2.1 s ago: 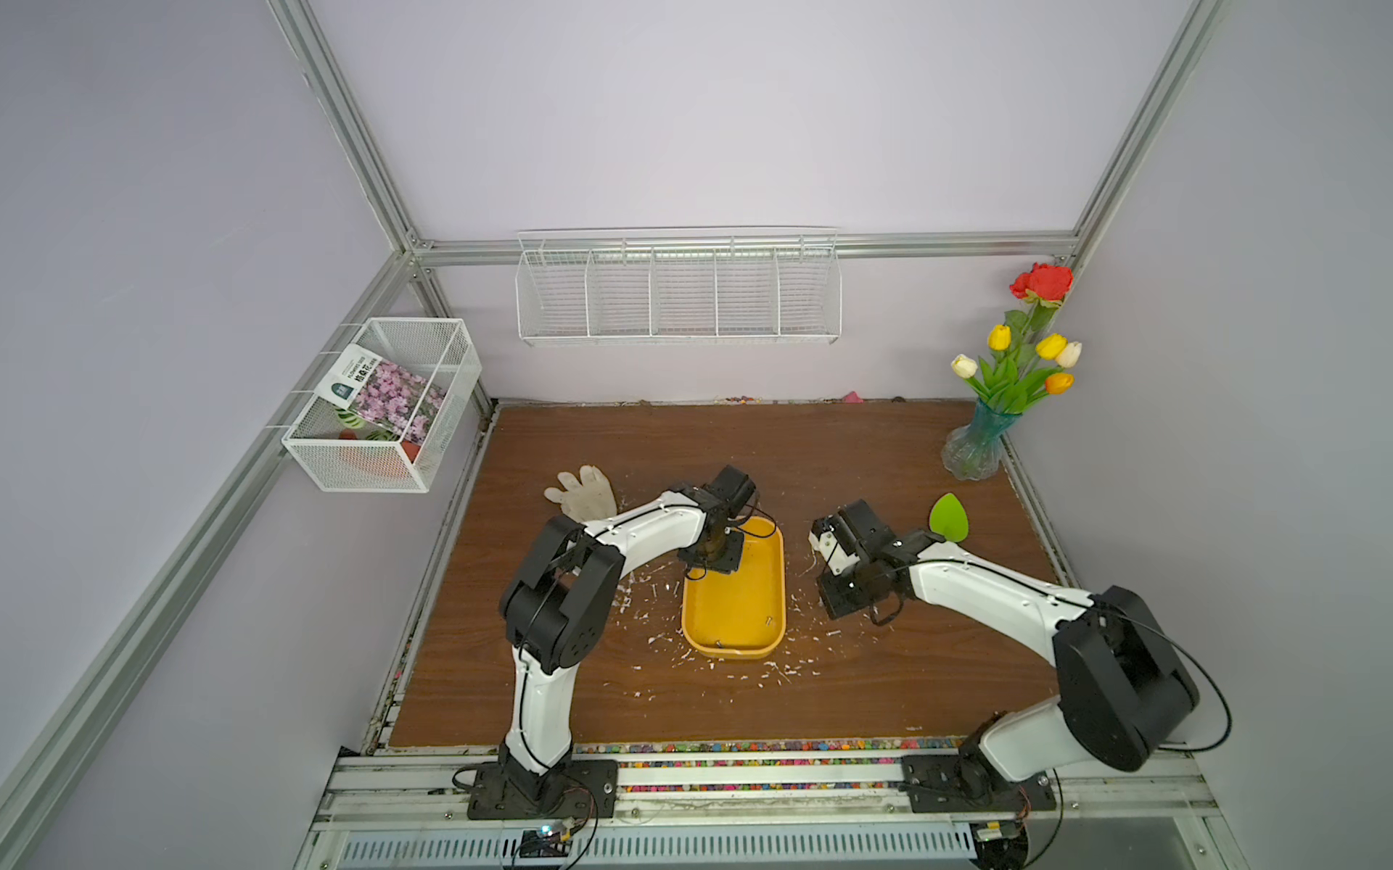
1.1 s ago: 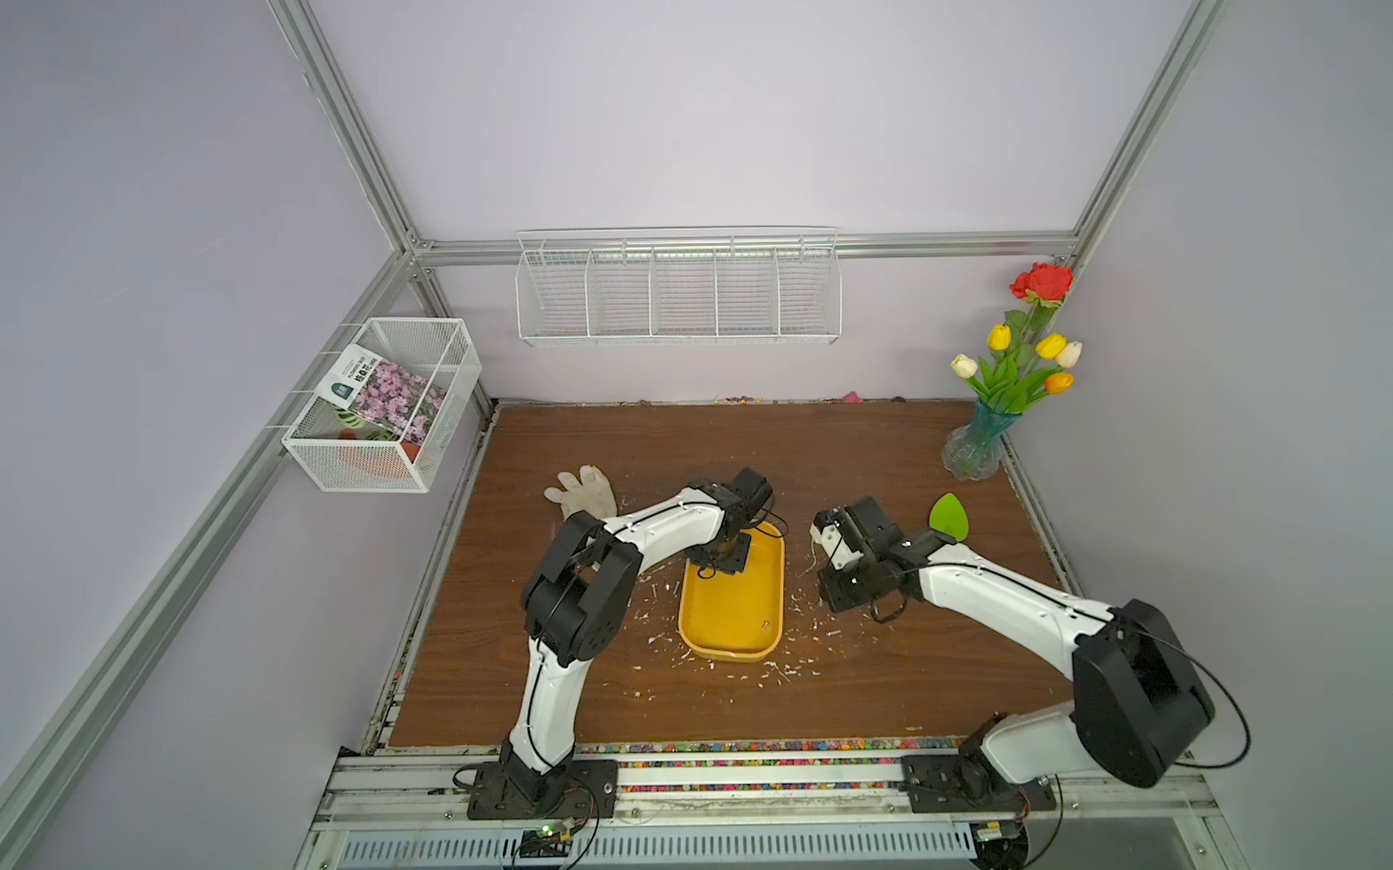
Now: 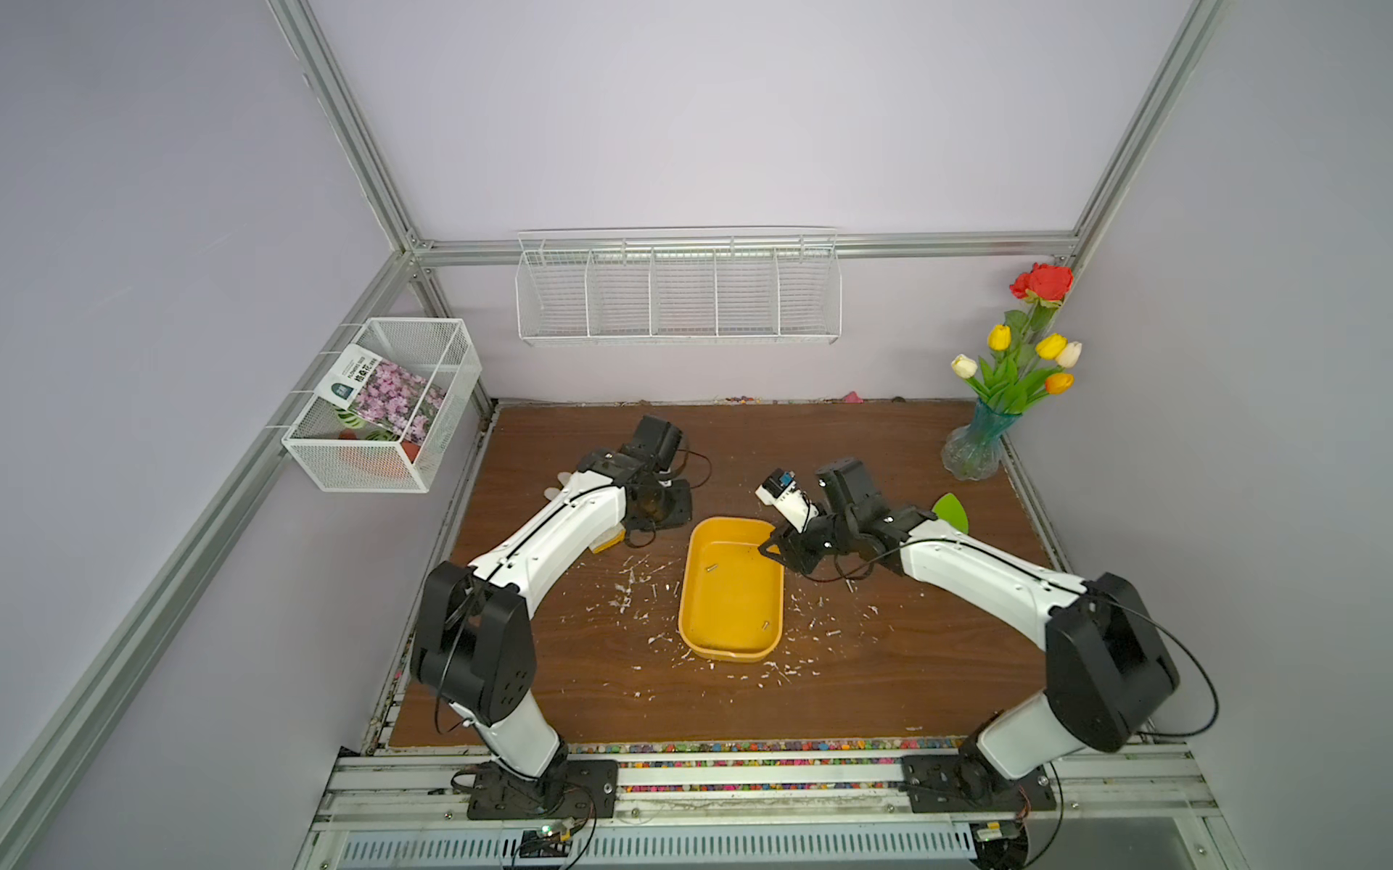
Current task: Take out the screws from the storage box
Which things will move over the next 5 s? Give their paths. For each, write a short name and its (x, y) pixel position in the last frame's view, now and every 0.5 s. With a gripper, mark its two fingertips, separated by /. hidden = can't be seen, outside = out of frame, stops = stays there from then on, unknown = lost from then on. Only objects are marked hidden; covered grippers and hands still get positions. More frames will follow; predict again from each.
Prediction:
left gripper: (679, 520)/(681, 524) (659, 554)/(661, 556) (655, 563)/(657, 566) (654, 566)/(657, 569) (653, 568)/(655, 570) (649, 570)/(651, 572) (649, 569)/(654, 570) (655, 553)/(661, 550) (677, 526)/(681, 519) (694, 529)/(699, 522) (697, 529)/(700, 523)
right gripper: (764, 557)/(760, 548) (734, 568)/(730, 560) (722, 574)/(719, 565) (716, 570)/(714, 562) (712, 568)/(710, 561) (712, 568)/(710, 563) (717, 558)/(715, 554) (755, 551)/(753, 547) (821, 581)/(818, 576) (828, 602)/(826, 598) (825, 602)/(823, 598)

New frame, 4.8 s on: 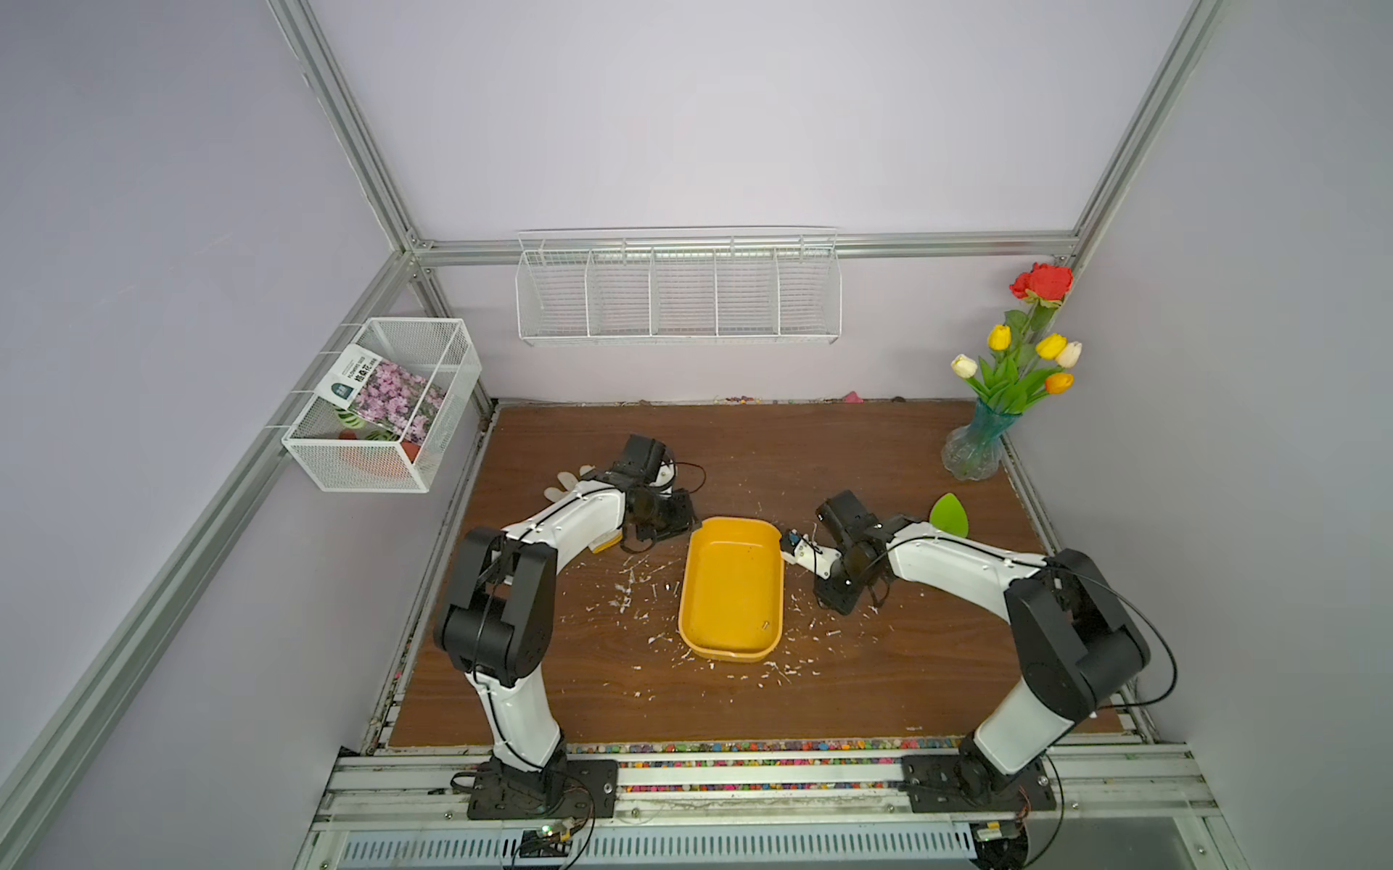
small silver screw: hidden hidden hidden (765, 603) (744, 583) (731, 590) (729, 602) (729, 602) hidden hidden hidden
left gripper: (694, 529)/(699, 522) (701, 529)/(704, 524) (705, 536)/(707, 531) (707, 544)/(709, 540) (696, 551)/(701, 546) (694, 554)/(699, 549) (690, 543)/(694, 534) (661, 535)/(665, 525) (655, 548)/(662, 539) stops
right gripper: (825, 602)/(823, 598) (825, 602)/(822, 598) (828, 590)/(823, 583) (831, 576)/(825, 567) (822, 565)/(815, 557) (773, 566)/(766, 557) (744, 599)/(737, 590) (740, 617)/(732, 610) (731, 611)/(725, 602) (725, 602)/(720, 598) (723, 598)/(720, 594)

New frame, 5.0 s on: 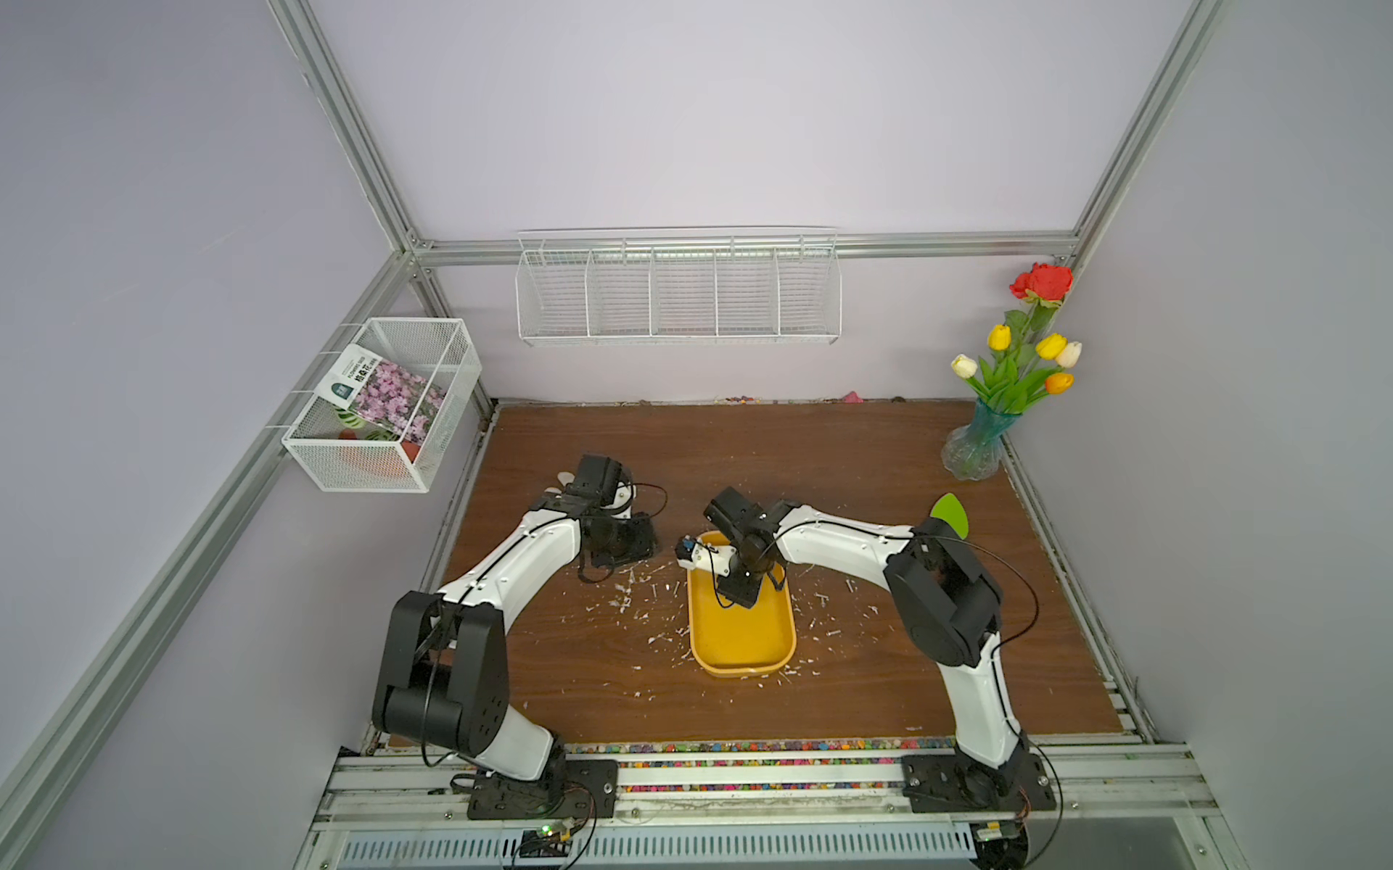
left gripper: (651, 552)/(657, 544) (664, 542)/(669, 532) (689, 539)/(695, 530) (706, 562)/(714, 559) (714, 583)/(725, 586) (719, 587)/(727, 590) (697, 573)/(702, 575) (659, 549)/(661, 551) (656, 561)/(658, 563) stops
right gripper: (723, 598)/(720, 594) (740, 574)/(737, 570) (775, 551)/(773, 546) (807, 570)/(803, 566) (825, 595)/(821, 591) (826, 596)/(821, 589) (793, 587)/(786, 578) (740, 574)/(733, 566) (719, 579)/(712, 570) (709, 577)/(703, 569) (704, 573)/(699, 566)

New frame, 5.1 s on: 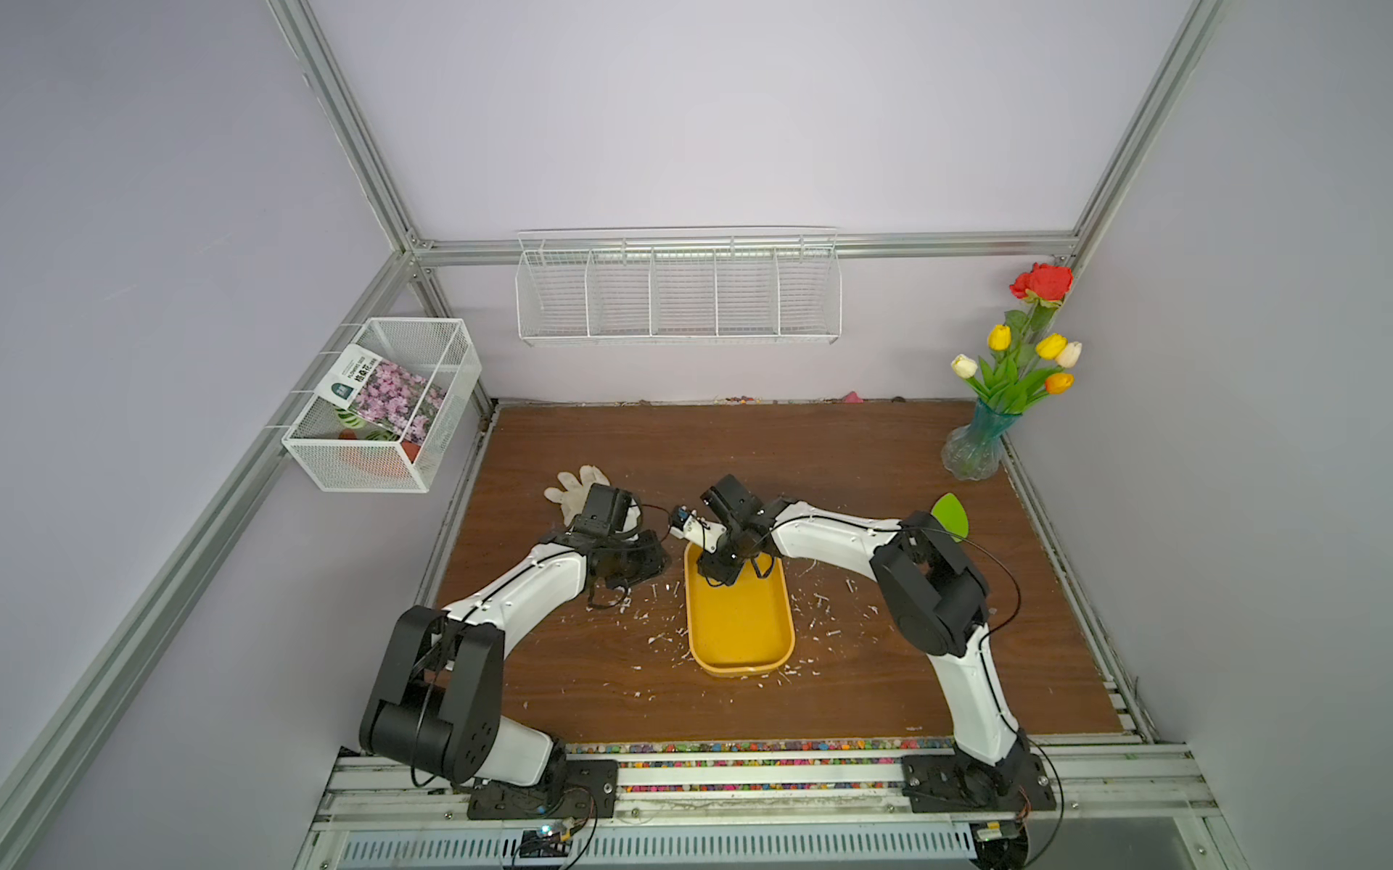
right gripper: (703, 572)/(699, 565) (701, 570)/(699, 565) (702, 570)/(699, 565) (707, 570)/(703, 563) (731, 560)/(726, 552) (742, 562)/(736, 553) (718, 573)/(711, 565) (708, 577)/(701, 569) stops

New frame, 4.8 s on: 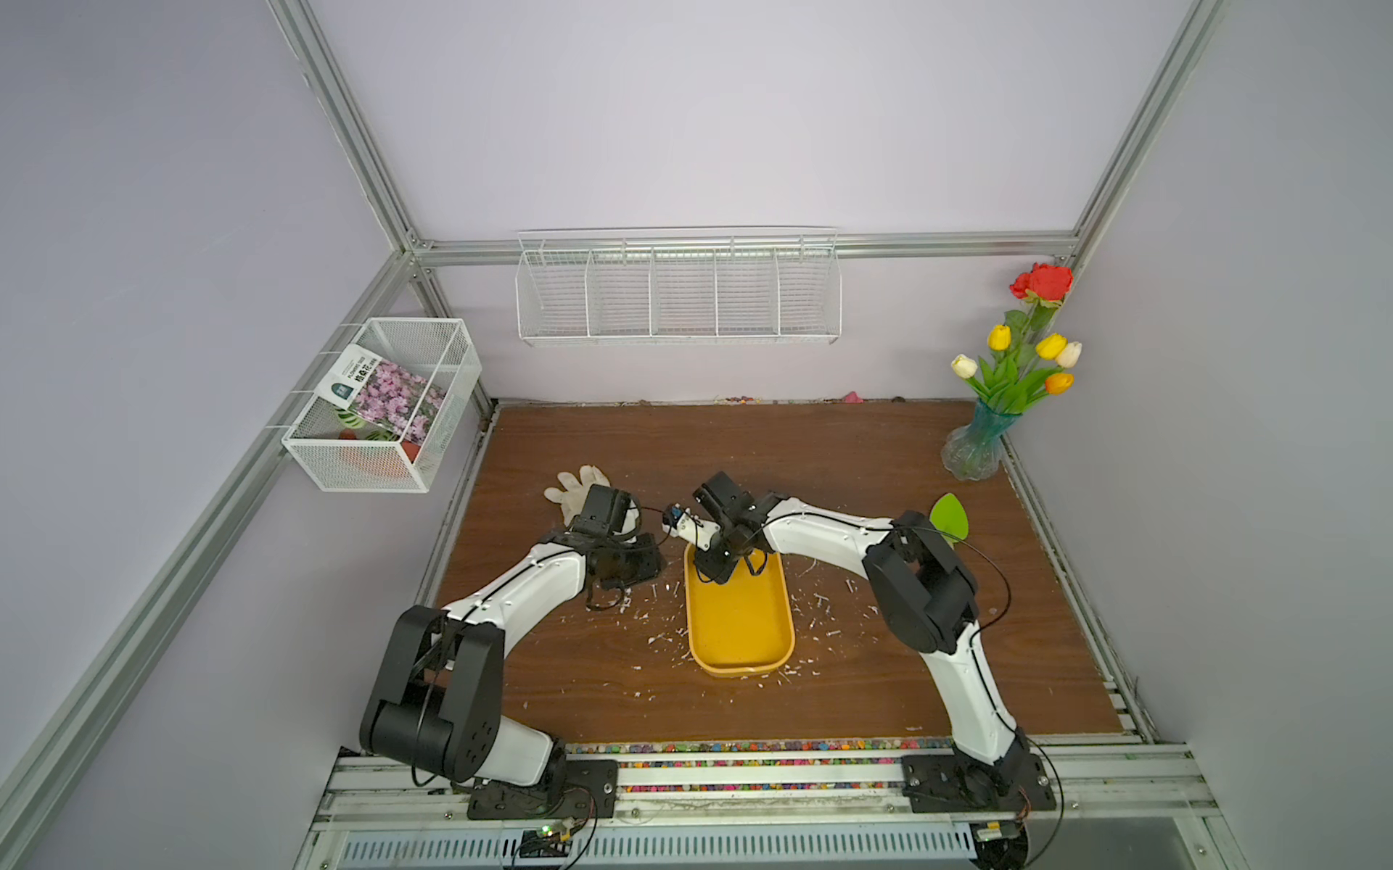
small silver screw: hidden hidden hidden (738, 618) (740, 631) (757, 626) (755, 614) (750, 619) (764, 631) hidden hidden
left gripper: (651, 574)/(657, 570) (649, 574)/(655, 570) (649, 574)/(655, 570) (650, 572)/(657, 568) (668, 550)/(673, 542) (682, 564)/(687, 556) stops
right gripper: (701, 570)/(699, 565) (701, 570)/(699, 565) (727, 548)/(725, 544) (790, 559)/(786, 553) (753, 592)/(747, 583) (756, 599)/(748, 592) (755, 600)/(746, 593) (752, 607)/(743, 601) (753, 622)/(744, 616) stops

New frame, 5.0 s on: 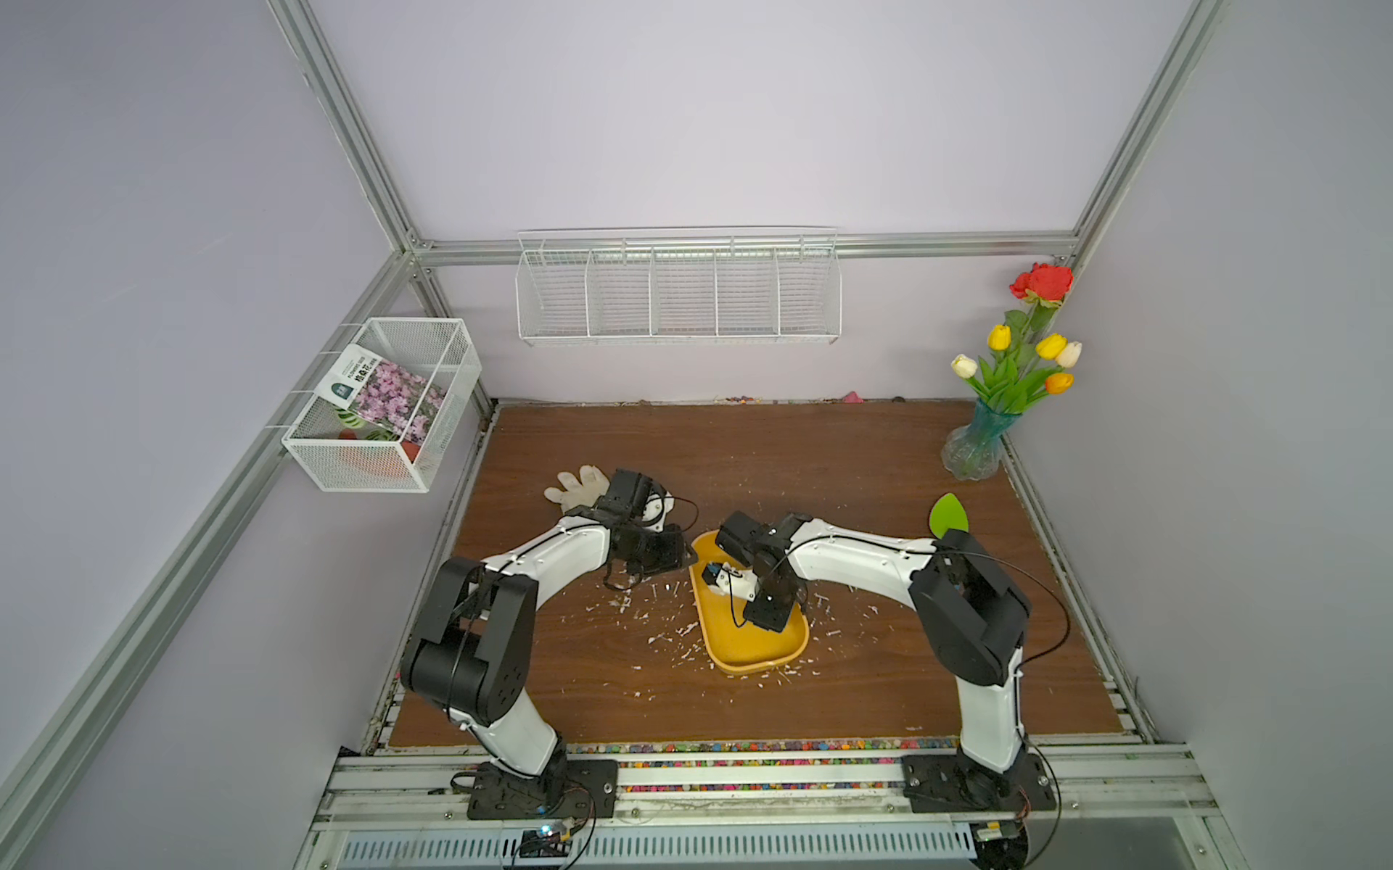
left gripper: (688, 565)/(692, 561) (688, 565)/(692, 561) (688, 565)/(692, 561) (688, 565)/(692, 561) (688, 565)/(692, 561) (688, 565)/(692, 561) (688, 565)/(692, 561) (687, 565)/(691, 561) (681, 559)/(685, 550) (665, 544)/(670, 533) (621, 540)/(626, 529)
right gripper: (755, 626)/(749, 622) (760, 616)/(752, 610) (763, 619)/(754, 612) (763, 626)/(754, 619) (762, 628)/(754, 622) (762, 630)/(757, 625) (760, 624)/(756, 620) (783, 589)/(780, 584) (820, 577)/(816, 573) (825, 579)/(819, 574) (836, 554)/(830, 544)

